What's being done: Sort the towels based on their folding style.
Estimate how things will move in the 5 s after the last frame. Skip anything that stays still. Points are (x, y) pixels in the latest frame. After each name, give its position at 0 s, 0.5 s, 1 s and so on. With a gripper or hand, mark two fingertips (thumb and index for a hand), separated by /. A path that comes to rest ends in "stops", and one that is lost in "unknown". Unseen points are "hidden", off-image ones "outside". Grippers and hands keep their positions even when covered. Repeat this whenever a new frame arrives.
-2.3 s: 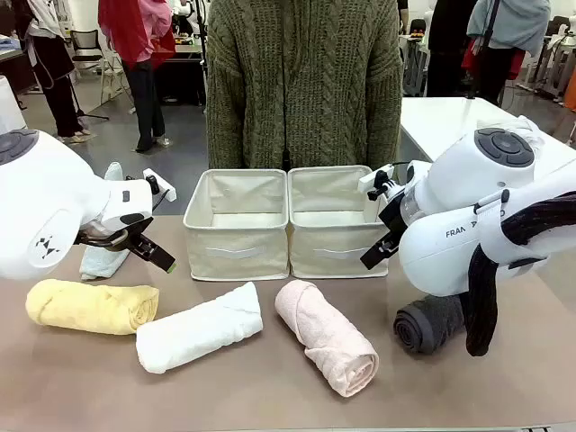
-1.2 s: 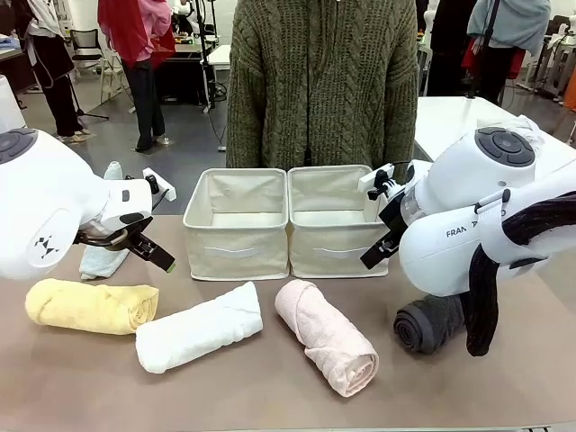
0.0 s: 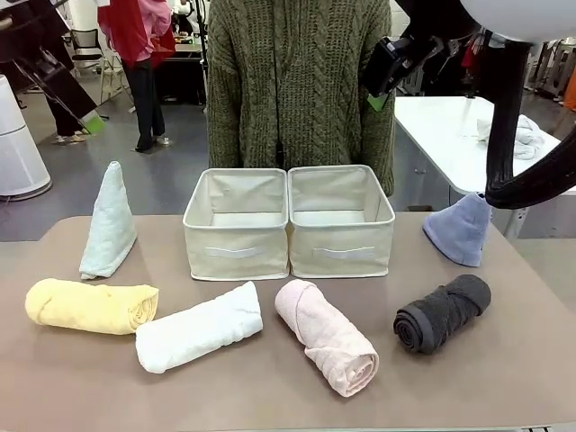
dark gray rolled towel: (442, 313) (442, 313) (442, 313) (442, 313) (442, 313) (442, 313) (442, 313) (441, 315) (415, 254) (384, 178) (350, 147)
hand on the right: outside outside outside outside (396, 148)/(414, 161) (403, 154)/(441, 178) (413, 228)/(453, 270) (421, 286)/(454, 330) (403, 236)/(425, 275) (380, 159)/(387, 191) (352, 127)/(349, 157)
robot's left gripper: (97, 129)/(65, 100) (99, 145)/(70, 117) (24, 112)/(35, 98) outside outside outside outside outside outside outside outside
robot's right gripper: (426, 77)/(375, 104) (428, 88)/(379, 113) (492, 67)/(477, 57) outside outside outside outside stops

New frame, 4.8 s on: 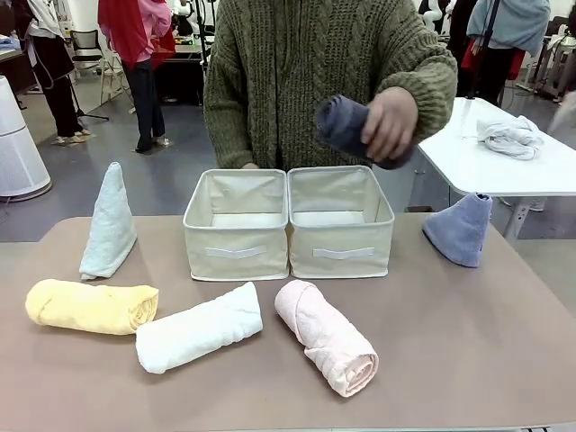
dark gray rolled towel: (364, 132) (329, 169) (330, 185) (331, 200) (331, 207) stops
light teal triangular towel: (109, 226) (109, 226) (109, 226) (109, 226) (109, 226) (109, 226) (109, 226) (109, 226) (101, 222) (76, 208) hidden
hand on the left: (257, 170)/(252, 177) (292, 166)/(285, 173) (293, 166)/(286, 173) (295, 167)/(288, 173) outside outside outside outside (220, 132)/(213, 143) (166, 181)/(144, 195) (68, 247)/(25, 267)
hand on the right: (366, 112)/(364, 141) (330, 149)/(326, 181) (326, 167)/(322, 196) (321, 186)/(319, 211) (355, 161)/(354, 176) outside outside outside outside outside (388, 203)/(386, 211)
robot's left gripper: outside (49, 135)/(32, 123) (85, 177)/(60, 167) (107, 174)/(82, 163) (106, 178)/(81, 167) (131, 191)/(106, 179) (120, 189)/(108, 183) (115, 189)/(112, 188) (114, 188)/(109, 185) outside outside

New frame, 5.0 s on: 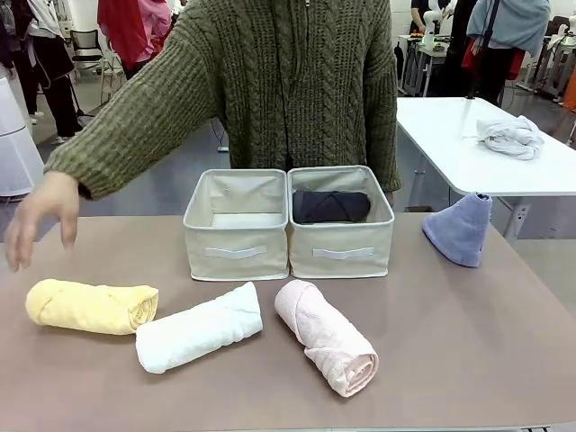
yellow rolled towel: (92, 307) (91, 309) (90, 310) (97, 292) (130, 195) (248, 95) (332, 115) (340, 188) (335, 212) (335, 217) (335, 217)
light teal triangular towel: hidden hidden hidden hidden hidden hidden (1, 193) (32, 166) (28, 164) (66, 163) (127, 160)
hand on the left: (68, 247)/(25, 267) (101, 279)/(66, 317) (111, 290)/(81, 330) (113, 273)/(88, 311) (134, 178)/(115, 212) (238, 79)/(241, 112) (329, 104)/(337, 131) (342, 171)/(347, 200) (340, 203)/(339, 223) (344, 207)/(344, 225) (342, 197)/(343, 213)
hand on the right: (388, 203)/(386, 211) outside outside outside (387, 198)/(386, 208) (375, 196)/(382, 213) (373, 158)/(370, 169) (371, 161)/(374, 178) (369, 166)/(373, 177) (369, 166)/(373, 178) (375, 171)/(377, 181)
robot's left gripper: outside outside outside outside outside outside outside (36, 117)/(36, 114) (30, 117)/(29, 113) (74, 115)/(74, 112) (139, 117)/(139, 113)

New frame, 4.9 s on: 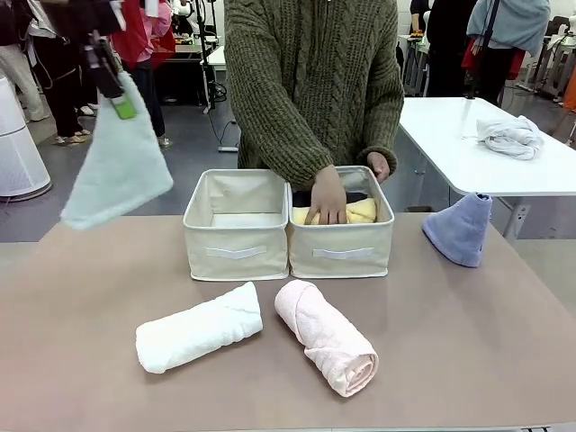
white rolled towel: (200, 329) (200, 329) (200, 329) (200, 329) (200, 329) (200, 329) (200, 329) (200, 329) (199, 328) (201, 294) (218, 235)
light teal triangular towel: (118, 158) (164, 167) (185, 176) (191, 180) (213, 164) (152, 163) (37, 160) (16, 159) stops
hand on the left: (343, 206)/(343, 224) (341, 159)/(346, 169) (335, 142)/(341, 151) (335, 131)/(341, 138) (331, 140)/(339, 148) (293, 176)/(296, 191) (219, 242)/(214, 270) (211, 292)/(208, 326) (216, 308)/(212, 342) (217, 271)/(210, 304) (230, 209)/(221, 242)
hand on the right: (375, 171)/(377, 181) outside outside outside outside outside (389, 202)/(387, 211) outside outside outside outside
robot's left gripper: (127, 115)/(127, 111) (177, 123)/(177, 119) (207, 138)/(207, 135) (209, 138)/(209, 135) (250, 130)/(250, 126) (100, 101)/(104, 97) outside (6, 117)/(8, 111) stops

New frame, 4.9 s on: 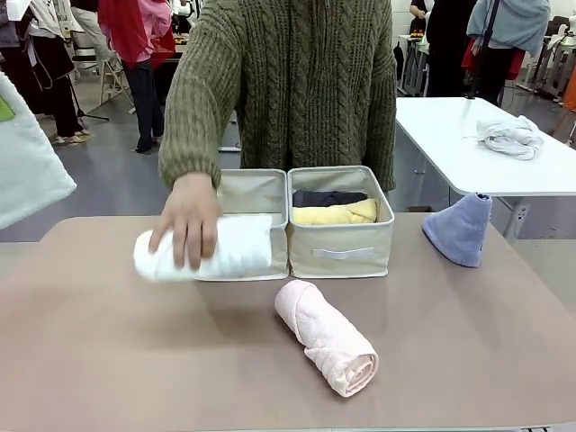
white rolled towel: (204, 249) (272, 177) (333, 116) (356, 144) (361, 180) (355, 197) (348, 208) (346, 218) (344, 225) (342, 230) (340, 233)
light teal triangular towel: (17, 159) (30, 155) (56, 150) (99, 149) (153, 148) (212, 161) (240, 181) (245, 195) (249, 207) (252, 215) (254, 220)
hand on the left: (219, 222)/(208, 257) (276, 154)/(274, 184) (328, 99)/(334, 123) (350, 129)/(356, 153) (358, 161)/(360, 187) (355, 177)/(353, 203) (352, 189)/(350, 215) (357, 198)/(356, 221) (362, 205)/(360, 226) (365, 209)/(361, 228) (365, 210)/(359, 228)
hand on the right: outside outside (380, 182)/(384, 196) (377, 171)/(380, 183) (373, 166)/(377, 180) (369, 166)/(374, 179) (367, 167)/(374, 178) (368, 167)/(374, 178) (368, 167)/(374, 178) (368, 167)/(374, 179) (375, 177)/(380, 190)
robot's left gripper: (7, 117)/(9, 111) (7, 117)/(9, 111) (63, 103)/(67, 97) (120, 109)/(124, 104) (155, 105)/(159, 100) (247, 132)/(251, 128) (257, 149)/(260, 145) (263, 162)/(266, 158) (266, 178)/(269, 175) (264, 203)/(267, 200) (259, 211)/(269, 201)

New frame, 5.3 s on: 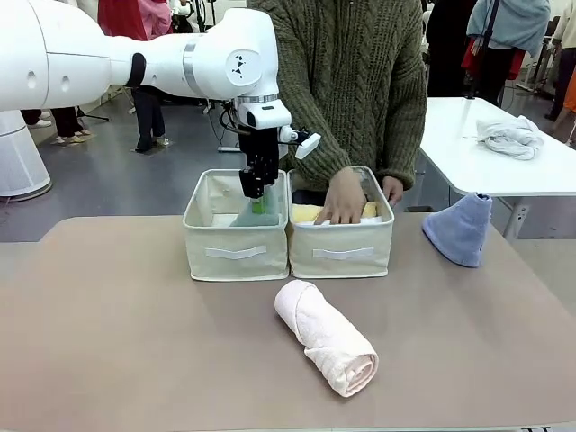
hand on the left: (363, 208)/(356, 228) (367, 164)/(367, 178) (316, 143)/(319, 152) (257, 156)/(253, 166) outside outside outside outside outside outside outside
hand on the right: (386, 193)/(389, 206) (390, 206)/(394, 216) outside outside outside (380, 178)/(385, 192) (364, 138)/(368, 149) (333, 84)/(336, 93) (293, 102)/(297, 117) (293, 196)/(294, 222) (293, 290)/(292, 327)
robot's left gripper: (257, 211)/(270, 197) (254, 207)/(270, 191) (159, 145)/(181, 124) outside outside outside outside outside stops
robot's right gripper: outside outside outside outside outside outside outside (560, 148)/(523, 152) (557, 146)/(520, 150) (511, 169)/(472, 176) (508, 197)/(469, 203)

